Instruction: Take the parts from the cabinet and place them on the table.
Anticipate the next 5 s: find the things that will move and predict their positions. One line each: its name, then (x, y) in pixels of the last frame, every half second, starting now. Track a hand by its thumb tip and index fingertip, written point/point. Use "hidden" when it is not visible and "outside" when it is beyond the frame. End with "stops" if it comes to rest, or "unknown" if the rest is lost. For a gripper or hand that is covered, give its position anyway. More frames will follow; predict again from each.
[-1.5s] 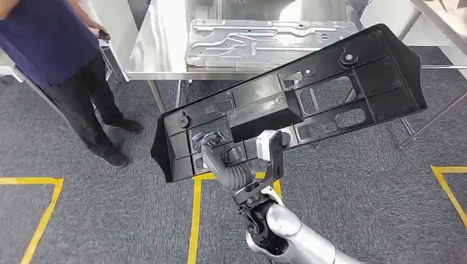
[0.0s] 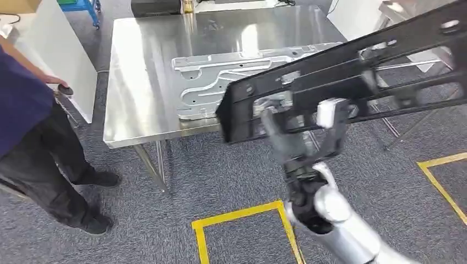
black plastic license plate bracket: (354, 84) (369, 76) (384, 68) (388, 64) (383, 63) (382, 63) (385, 64) (381, 63) (384, 65) (339, 76) (178, 128)
right robot hand: (266, 111)/(259, 104) (288, 99)/(280, 91) (310, 87)/(300, 77) (315, 82)/(305, 71) (308, 82)/(299, 71) (308, 83)/(298, 72) (311, 84)/(301, 74) (305, 85)/(295, 76) (309, 88)/(300, 78) (289, 96)/(284, 85) (266, 129)/(254, 111)
human hand: (64, 83)/(67, 89) (44, 94)/(45, 102) (24, 106)/(23, 115) outside outside outside outside outside outside outside outside

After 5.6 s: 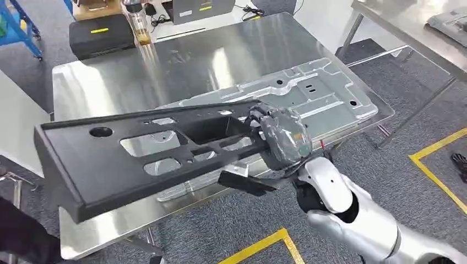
black plastic license plate bracket: (157, 152) (171, 108) (232, 78) (263, 70) (272, 72) (233, 95) (210, 116) (194, 127) (190, 131) (179, 145) (169, 149)
right robot hand: (252, 135)/(247, 117) (244, 95)/(242, 74) (291, 78)/(290, 61) (314, 74)/(314, 59) (318, 78)/(319, 63) (276, 95)/(276, 80) (251, 116)/(248, 102) (236, 126)/(232, 112) (231, 130)/(230, 113) (222, 128)/(226, 104) (220, 128)/(220, 100)
human hand: outside outside outside outside (7, 6)/(2, 20) outside outside outside (15, 16)/(12, 36) outside (42, 31)/(32, 57)

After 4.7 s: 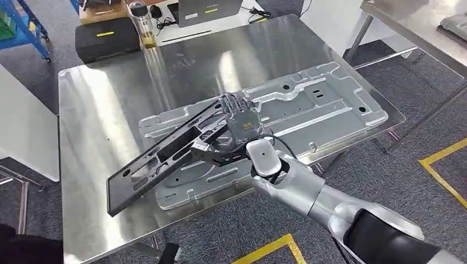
black plastic license plate bracket: (171, 153) (168, 146) (179, 157) (204, 160) (191, 164) (198, 154) (195, 135) (188, 120) (160, 123) (129, 129) (88, 149)
right robot hand: (217, 125)/(222, 99) (222, 130)/(219, 100) (252, 117)/(257, 88) (301, 117)/(304, 84) (311, 95)/(337, 58) (349, 97)/(369, 49) (361, 116)/(381, 60) (343, 135)/(365, 85) (377, 146)/(386, 98) (418, 161)/(418, 111) (447, 174)/(436, 130)
human hand: outside (42, 31)/(32, 57) (26, 91)/(7, 125) (23, 176)/(9, 191) (22, 185)/(9, 201) (29, 177)/(15, 192) (40, 159)/(26, 172) (46, 147)/(31, 160) outside outside outside

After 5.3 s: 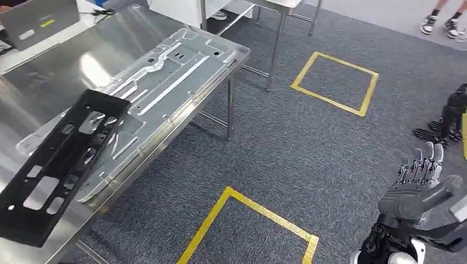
black plastic license plate bracket: (60, 165) (34, 180) (13, 190) hidden hidden hidden hidden hidden hidden hidden hidden
right robot hand: (457, 180)/(439, 144) (462, 197)/(446, 160) (463, 205)/(449, 171) (465, 215)/(457, 180) (465, 225)/(458, 189) (464, 233)/(450, 199) (465, 232)/(454, 198) (466, 230)/(458, 195) (464, 230)/(456, 195) (462, 229)/(455, 195) (453, 220)/(445, 190)

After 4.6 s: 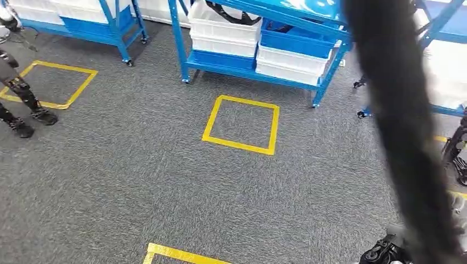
right robot hand: (460, 230)/(452, 195) (451, 218)/(443, 189) (442, 207)/(433, 183) (434, 200)/(426, 177) (430, 197)/(421, 176) (425, 191)/(414, 169) (431, 198)/(418, 174) (435, 203)/(422, 179) (433, 203)/(421, 179) (428, 201)/(415, 177) (405, 209)/(392, 187)

